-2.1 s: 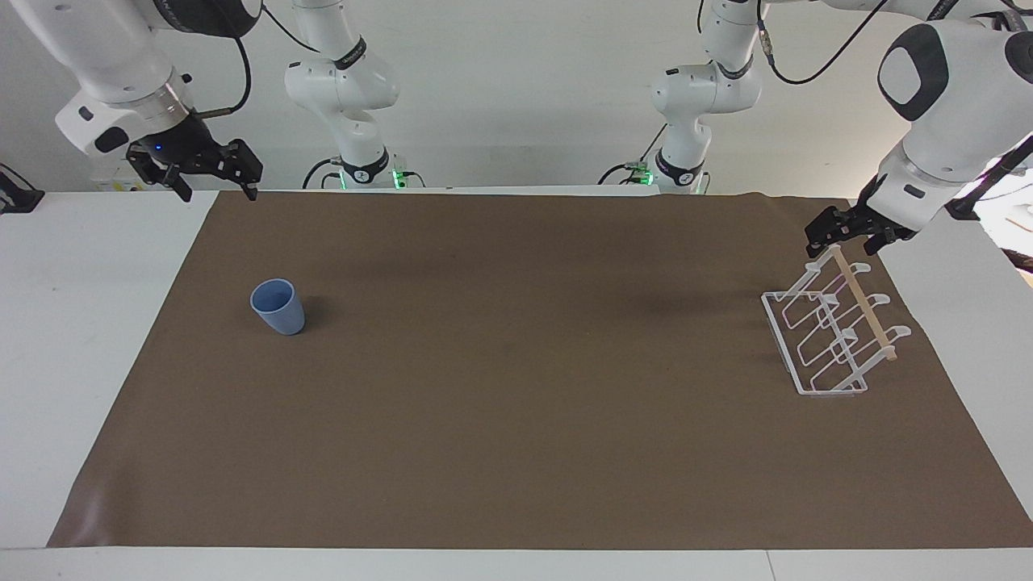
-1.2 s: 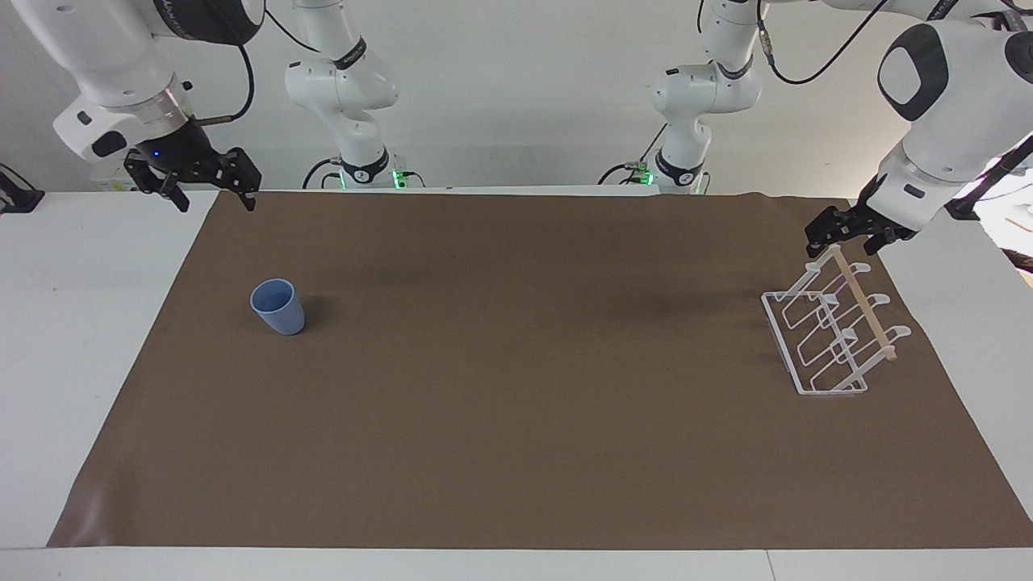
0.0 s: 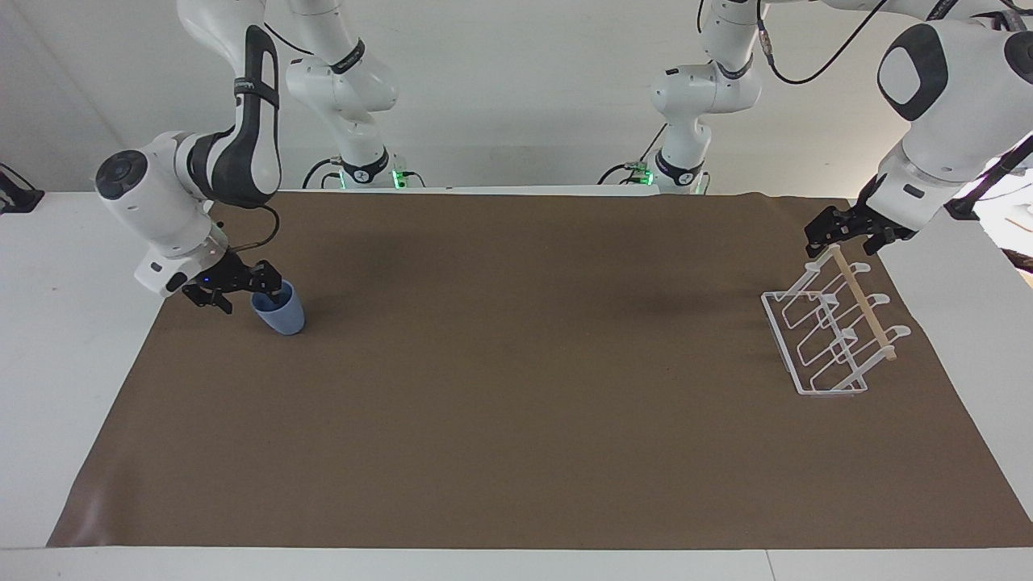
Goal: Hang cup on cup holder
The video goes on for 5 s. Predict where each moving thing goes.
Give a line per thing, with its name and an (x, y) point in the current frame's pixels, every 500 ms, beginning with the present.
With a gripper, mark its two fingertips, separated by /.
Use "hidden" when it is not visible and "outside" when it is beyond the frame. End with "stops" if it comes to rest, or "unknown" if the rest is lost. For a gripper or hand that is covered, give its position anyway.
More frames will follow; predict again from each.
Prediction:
blue cup: (278, 307) (278, 307) (305, 297) (426, 265) (568, 239) (612, 233) (613, 234) (614, 232) (616, 229) stops
robot's left gripper: (814, 252)/(868, 249) (814, 252)/(868, 249) (814, 252)/(868, 249) (814, 252)/(868, 249) (797, 251)/(851, 251) (743, 253)/(786, 238) (700, 249)/(719, 212) (650, 241)/(656, 201) (634, 255)/(637, 217) (613, 255)/(617, 225) (614, 255)/(617, 225)
robot's right gripper: (233, 310)/(276, 301) (251, 313)/(277, 305) (275, 309)/(277, 308) (408, 277)/(410, 276) (560, 249)/(561, 248) (597, 240)/(599, 239) (596, 241)/(598, 240) (597, 240)/(599, 239) stops

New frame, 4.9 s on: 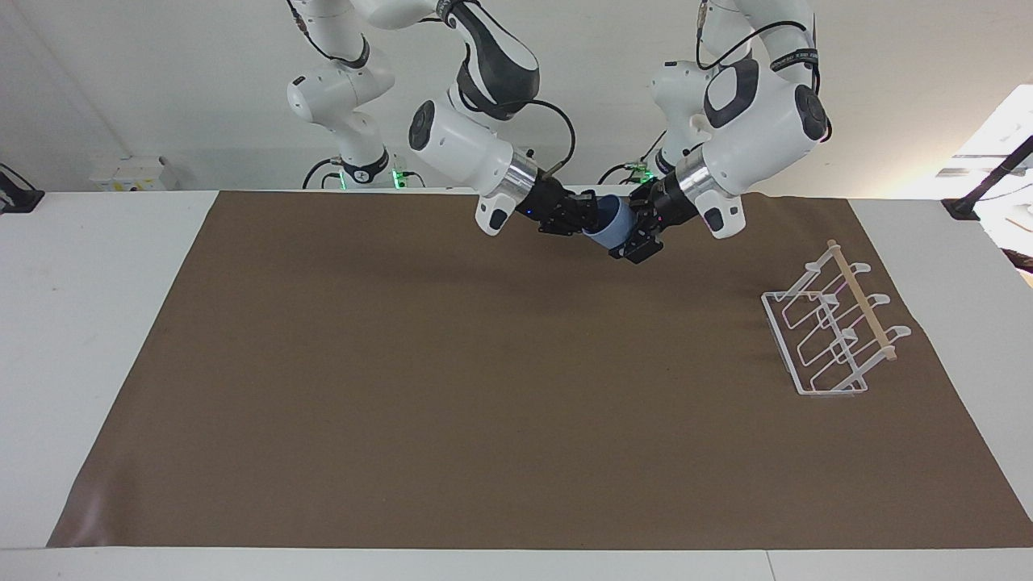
blue cup: (617, 224) (652, 234) (741, 259) (846, 281) (897, 293) (889, 310) (887, 310) (874, 312) (839, 340) (826, 352) (826, 349)
robot's left gripper: (613, 255)/(617, 226) (652, 265)/(657, 236) (744, 288)/(752, 257) (856, 310)/(870, 271) (903, 322)/(918, 278) (896, 344)/(902, 301) (904, 333)/(900, 291) (891, 337)/(884, 297) (880, 344)/(871, 296) (900, 344)/(887, 294) (943, 307)/(942, 250)
robot's right gripper: (601, 235)/(603, 234) (559, 235)/(588, 221) (360, 238)/(402, 229) (230, 185)/(291, 188) (192, 193)/(255, 196) (187, 196)/(251, 199) (193, 198)/(257, 201) (195, 198)/(258, 200) (188, 197)/(250, 199) (184, 193)/(245, 196) (186, 204)/(246, 206)

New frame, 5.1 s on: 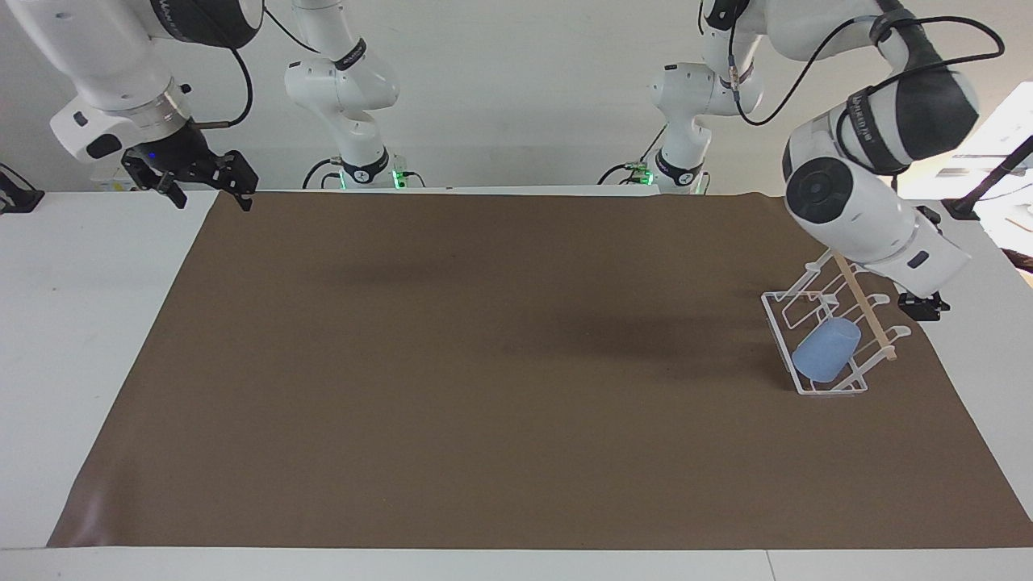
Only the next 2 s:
robot's left gripper: (943, 305)/(945, 248) (871, 319)/(915, 285) (826, 293)/(876, 279) (783, 265)/(832, 258) unknown

